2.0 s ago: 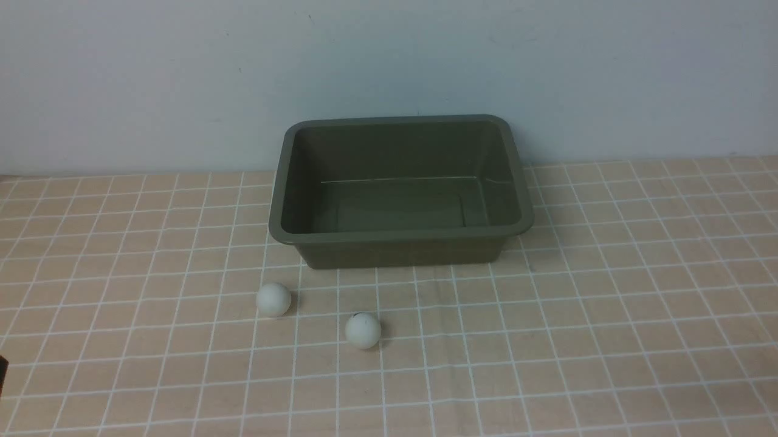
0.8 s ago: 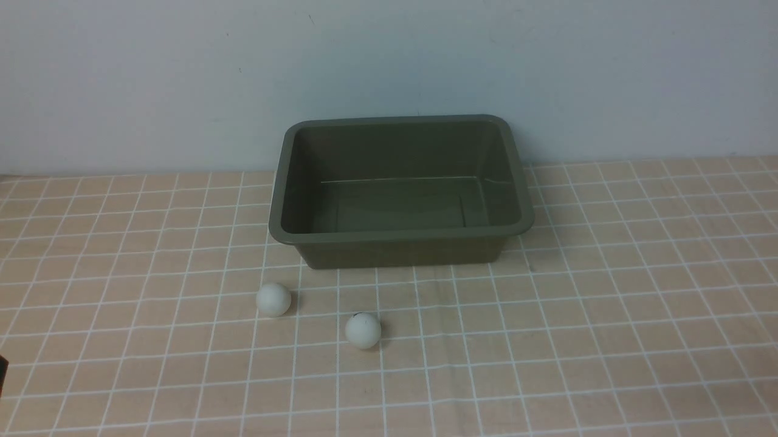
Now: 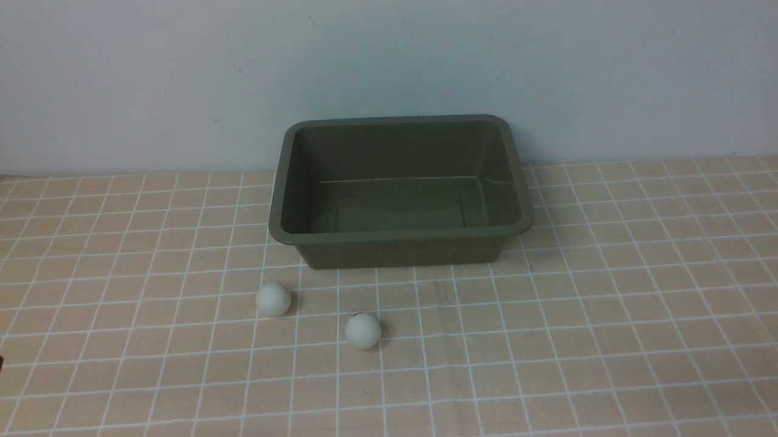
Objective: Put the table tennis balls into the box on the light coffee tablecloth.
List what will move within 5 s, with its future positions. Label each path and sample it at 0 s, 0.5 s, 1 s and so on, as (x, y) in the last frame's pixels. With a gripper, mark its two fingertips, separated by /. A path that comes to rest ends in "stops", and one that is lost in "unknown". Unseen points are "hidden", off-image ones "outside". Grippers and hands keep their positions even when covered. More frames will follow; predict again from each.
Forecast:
robot's left gripper: outside outside (28, 264)/(29, 264) (274, 316)/(274, 316) (351, 130)/(352, 130) (188, 105)/(189, 105) (207, 264)/(215, 268) (241, 262)/(286, 284) (239, 272)/(287, 288) (254, 291)/(299, 303) (261, 309)/(290, 319)

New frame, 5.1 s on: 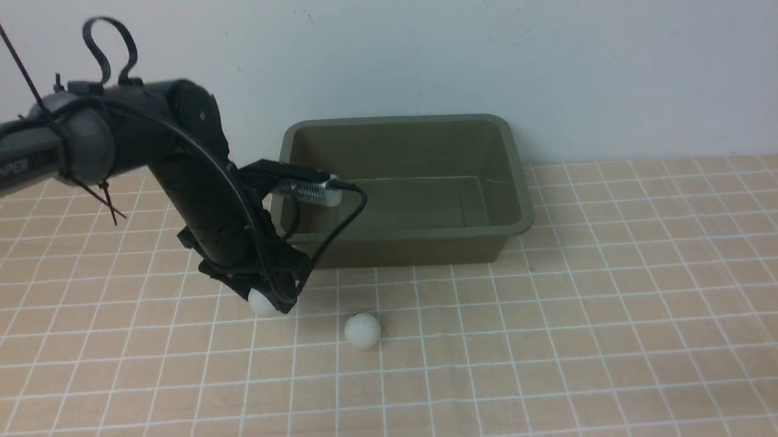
white table tennis ball: (265, 299) (323, 203) (366, 219) (381, 215) hidden hidden hidden (387, 210) (379, 217) (381, 221) (392, 222)
white table tennis ball: (362, 330) (362, 330) (362, 330) (362, 330) (362, 330) (362, 330) (361, 309) (357, 257) hidden (350, 226) (361, 221)
robot's left gripper: (258, 298)/(287, 309) (326, 165)/(353, 175) (344, 179)/(377, 193) (315, 213)/(353, 225) (353, 319)/(389, 346) (345, 309)/(379, 339) (357, 319)/(381, 341) (355, 244)/(380, 270) (338, 153)/(368, 166) (328, 183)/(365, 196) (288, 13)/(289, 14)

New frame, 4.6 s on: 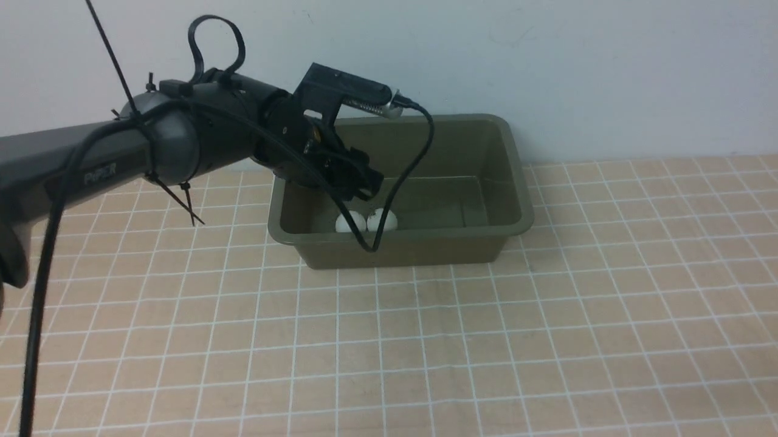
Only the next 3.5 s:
white table tennis ball: (382, 222) (395, 222) (406, 222) (413, 222) stops
white table tennis ball: (350, 226) (365, 219) (377, 220) (385, 228) stops
robot's left gripper: (326, 170)/(361, 183) outside (214, 208)/(214, 208) (192, 294)/(192, 294) outside (8, 424)/(8, 424) outside outside

